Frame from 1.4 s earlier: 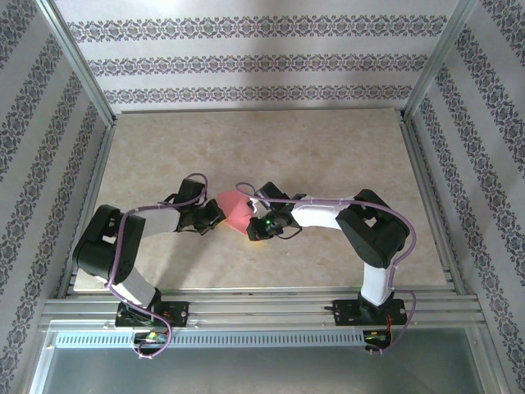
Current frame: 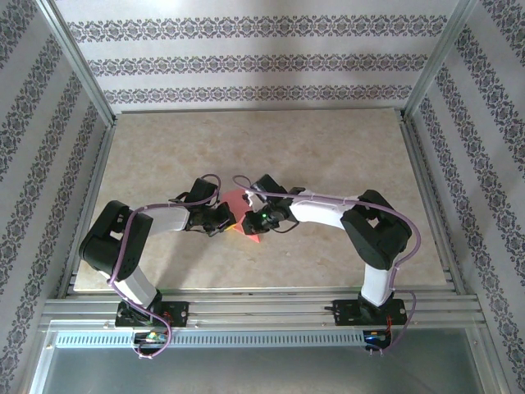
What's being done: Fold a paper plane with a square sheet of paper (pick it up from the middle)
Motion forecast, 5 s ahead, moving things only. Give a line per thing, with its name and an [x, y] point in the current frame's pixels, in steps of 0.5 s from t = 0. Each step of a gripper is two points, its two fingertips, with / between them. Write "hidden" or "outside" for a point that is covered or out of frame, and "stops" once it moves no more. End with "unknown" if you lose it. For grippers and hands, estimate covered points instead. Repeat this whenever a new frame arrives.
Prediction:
pink paper sheet: [240, 211] [240, 210] [240, 210] [240, 209] [240, 209] [240, 209] [240, 208] [241, 207] [230, 205] [221, 202] [220, 202]
robot's left gripper: [235, 225]/[235, 224] [235, 224]/[235, 224] [235, 223]/[235, 223] [226, 212]/[233, 207] [224, 227]/[233, 220] [232, 223]/[238, 218] [237, 217]/[241, 214] [239, 216]/[240, 215] [228, 211]/[228, 211] [224, 213]/[224, 212] [223, 211]/[223, 211]
robot's right gripper: [245, 232]/[247, 232] [242, 236]/[244, 236] [259, 247]/[261, 247] [249, 219]/[254, 218] [248, 215]/[253, 215] [251, 219]/[256, 219] [254, 221]/[258, 221] [255, 222]/[260, 222] [251, 209]/[263, 203] [234, 224]/[248, 210] [231, 227]/[241, 214]

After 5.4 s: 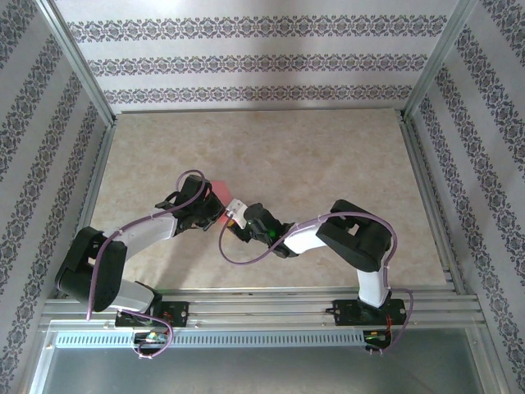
robot's left gripper: [223, 211]/[223, 211] [220, 213]/[225, 208] [199, 203]/[207, 194] [203, 221]/[208, 216] [209, 226]/[213, 223] [215, 222]/[216, 221] [217, 221]/[220, 218] [216, 217]/[220, 214] stops

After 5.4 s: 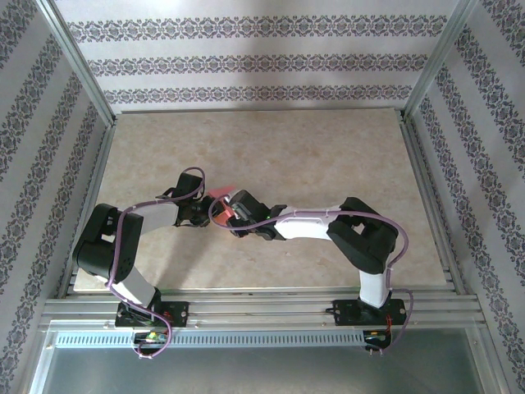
pink paper sheet: [225, 208] [225, 208] [225, 209] [228, 211] [237, 212] [246, 209] stops
robot's left gripper: [217, 217]/[222, 212] [217, 217]/[222, 212] [216, 218]/[222, 213] [210, 219]/[217, 215] [226, 220]/[232, 216] [240, 215]/[246, 211] [243, 215]/[249, 210] [244, 216]/[251, 212] [243, 216]/[251, 212] [243, 217]/[253, 212] [243, 217]/[255, 213]
robot's right gripper: [232, 223]/[239, 219] [232, 223]/[238, 220] [232, 223]/[234, 221] [236, 225]/[238, 224] [244, 225]/[246, 225] [256, 220]/[258, 220] [253, 221]/[256, 222] [254, 220]/[257, 221] [254, 220]/[258, 221] [257, 221]/[261, 222] [259, 222]/[262, 223]

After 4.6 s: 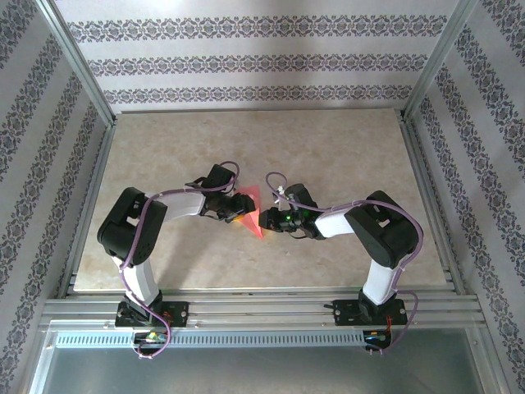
robot's left gripper: [243, 217]/[253, 212] [243, 217]/[255, 213] [243, 217]/[256, 212] [245, 211]/[256, 207] [244, 217]/[254, 213] [243, 217]/[254, 213] [243, 217]/[254, 213] [243, 217]/[255, 213] [243, 215]/[256, 212] [245, 208]/[256, 205] [251, 206]/[257, 204]

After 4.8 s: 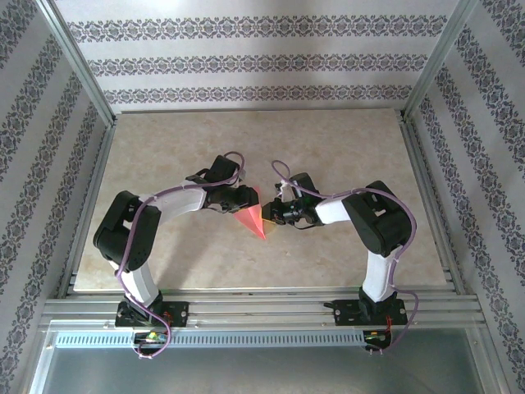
robot's left gripper: [249, 207]/[257, 204] [252, 209]/[256, 208] [254, 210]/[258, 208] [251, 209]/[255, 208] [251, 210]/[254, 209] [250, 212]/[255, 210] [252, 212]/[256, 210] [252, 212]/[258, 209] [241, 217]/[246, 215] stops

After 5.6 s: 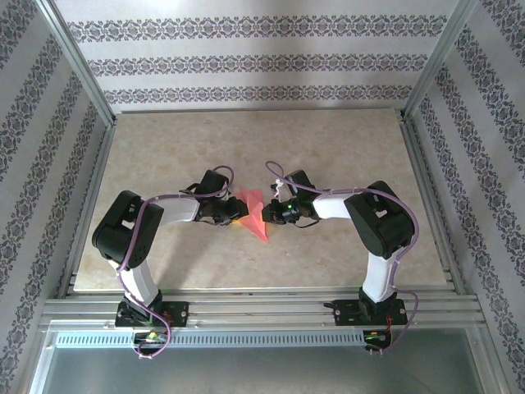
robot's left gripper: [241, 218]/[247, 215] [243, 215]/[249, 213] [253, 207]/[257, 205] [254, 210]/[257, 208] stops
robot's right gripper: [261, 219]/[262, 220] [262, 220]/[263, 220] [261, 220]/[263, 220] [261, 220]/[263, 220] [261, 220]/[263, 221] [264, 215]/[269, 217] [259, 214]/[263, 215] [258, 226]/[261, 227] [258, 229]/[261, 230] [265, 229]/[271, 231] [262, 233]/[266, 234]

